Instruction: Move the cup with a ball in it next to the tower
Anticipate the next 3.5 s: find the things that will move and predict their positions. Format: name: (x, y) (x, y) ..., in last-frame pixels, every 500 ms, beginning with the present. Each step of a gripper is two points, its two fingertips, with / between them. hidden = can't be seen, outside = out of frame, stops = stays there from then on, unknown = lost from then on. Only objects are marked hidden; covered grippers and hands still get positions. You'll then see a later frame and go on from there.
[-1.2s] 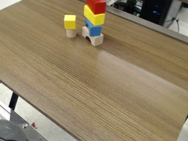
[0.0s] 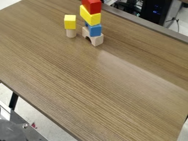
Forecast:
wooden egg cup with ball: hidden hidden (167, 1) (167, 6) (169, 17) (168, 28) (166, 36) (164, 43)
black robot gripper: outside outside outside outside (159, 12)/(181, 15) (158, 23)/(180, 27) (156, 30)/(178, 35) (155, 35)/(177, 41)

